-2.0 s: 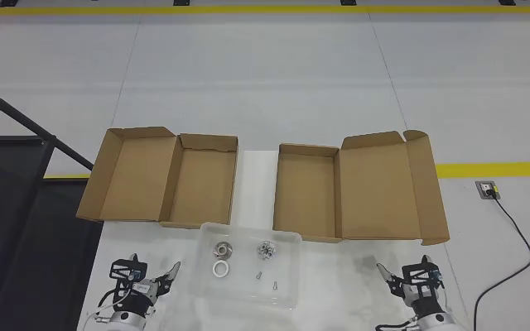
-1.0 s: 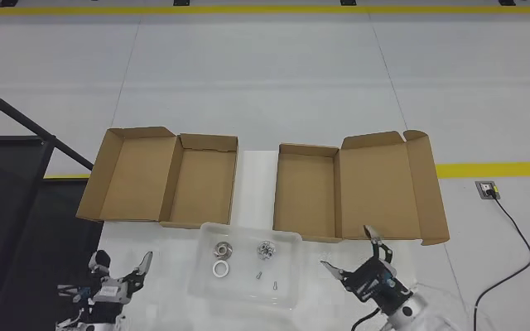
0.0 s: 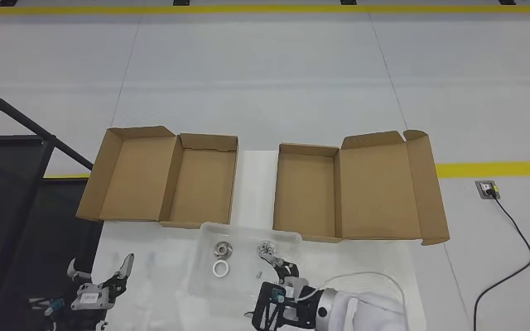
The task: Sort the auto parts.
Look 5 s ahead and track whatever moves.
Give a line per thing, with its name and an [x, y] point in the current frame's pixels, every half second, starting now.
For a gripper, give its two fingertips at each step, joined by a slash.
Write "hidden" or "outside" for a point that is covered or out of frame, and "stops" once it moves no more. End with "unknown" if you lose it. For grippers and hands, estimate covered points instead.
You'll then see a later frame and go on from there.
silver perforated hub: [266, 250] [266, 250] [266, 250] [266, 250] [266, 250] [265, 250] [258, 251] [265, 230] [281, 194] [287, 191] [294, 188]
robot's right gripper: [247, 315]/[268, 248] [245, 301]/[263, 246] [246, 296]/[267, 245] [252, 281]/[281, 241] [254, 269]/[279, 242] [254, 265]/[282, 239] [256, 254]/[271, 240] [244, 234]/[258, 216] [268, 194]/[283, 180] [280, 188]/[296, 177] [291, 184]/[307, 176]

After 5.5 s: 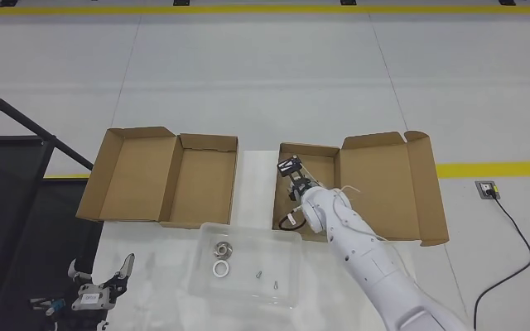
robot's right gripper: [292, 188]/[307, 180] [294, 180]/[309, 174] [294, 177]/[309, 170] [290, 182]/[315, 172] [281, 172]/[316, 157] [264, 173]/[301, 151] [255, 235]/[286, 189] [252, 244]/[279, 196] [252, 274]/[258, 229] [255, 288]/[259, 250] [259, 283]/[262, 259]

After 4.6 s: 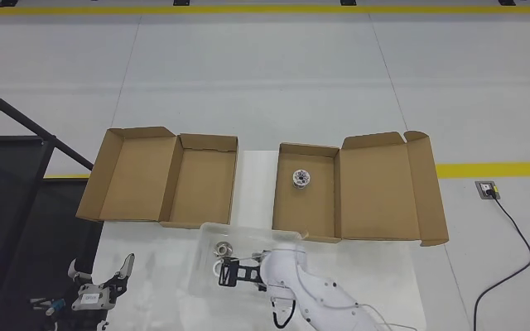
robot's right gripper: [257, 286]/[262, 252] [259, 282]/[262, 260] [259, 280]/[262, 264] [259, 267]/[259, 265] [266, 225]/[267, 223] [290, 205]/[290, 204] [299, 210]/[300, 209] [293, 214]/[302, 202] [273, 218]/[281, 198] [264, 266]/[263, 241] [273, 287]/[273, 236]

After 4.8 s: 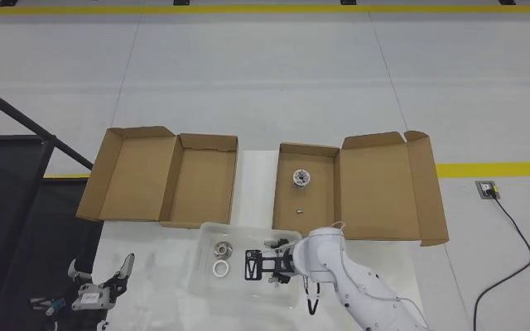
robot's right gripper: [272, 283]/[273, 239] [272, 288]/[272, 237] [274, 292]/[274, 255] [274, 289]/[274, 266] [276, 292]/[275, 271] [277, 296]/[274, 276] [277, 296]/[273, 277] [273, 282]/[273, 280] [268, 254]/[268, 252] [309, 203]/[310, 201] [314, 208]/[315, 206]

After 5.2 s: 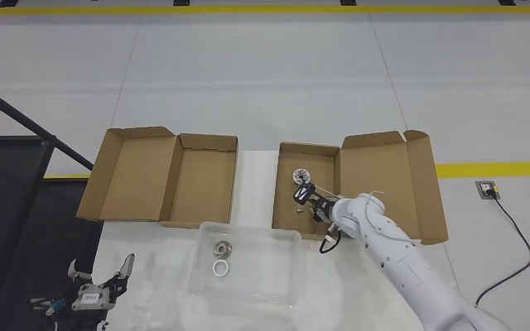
robot's left gripper: [78, 260]/[136, 257] [78, 260]/[136, 257] [78, 260]/[136, 257] [78, 260]/[136, 257] [78, 260]/[136, 257] [78, 260]/[136, 257] [78, 260]/[136, 256] [110, 232]/[166, 251] [172, 221]/[210, 266] [199, 223]/[219, 276] [224, 218]/[226, 271]
robot's right gripper: [314, 206]/[315, 205] [310, 208]/[318, 197] [302, 203]/[312, 189] [272, 220]/[280, 199] [264, 248]/[279, 197] [264, 249]/[280, 197] [264, 249]/[280, 197] [261, 236]/[285, 184] [272, 240]/[300, 189] stops

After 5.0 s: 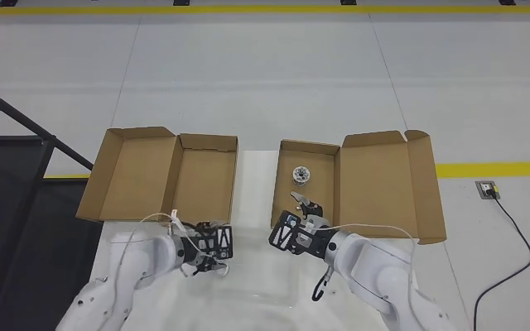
robot's left gripper: [224, 218]/[226, 271] [229, 220]/[223, 274] [232, 222]/[224, 275] [229, 238]/[212, 292] [223, 241]/[210, 280] [223, 240]/[216, 267] [225, 241]/[219, 264] [226, 240]/[221, 259] [227, 243]/[223, 259] [229, 244]/[226, 254] [224, 234]/[222, 245]

